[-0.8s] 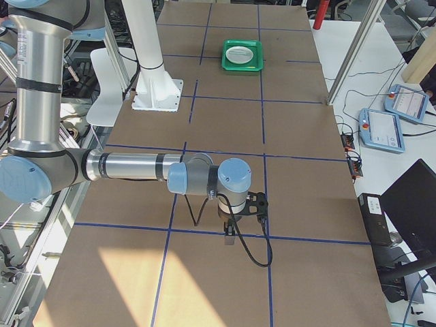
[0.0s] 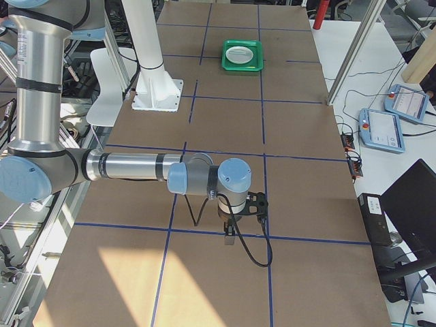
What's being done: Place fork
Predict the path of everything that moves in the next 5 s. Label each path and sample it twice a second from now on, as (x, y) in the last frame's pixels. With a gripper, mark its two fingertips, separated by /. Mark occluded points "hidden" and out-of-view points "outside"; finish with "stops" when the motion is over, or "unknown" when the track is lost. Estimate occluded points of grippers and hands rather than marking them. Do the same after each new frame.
right gripper: outside outside (244, 29)/(244, 27) (243, 41)/(243, 39) (242, 49)/(242, 47) (240, 52)/(240, 49) (238, 54)/(238, 51) (237, 55)/(237, 53) (235, 55)/(235, 53) (236, 53)/(236, 51) (239, 49)/(239, 47)

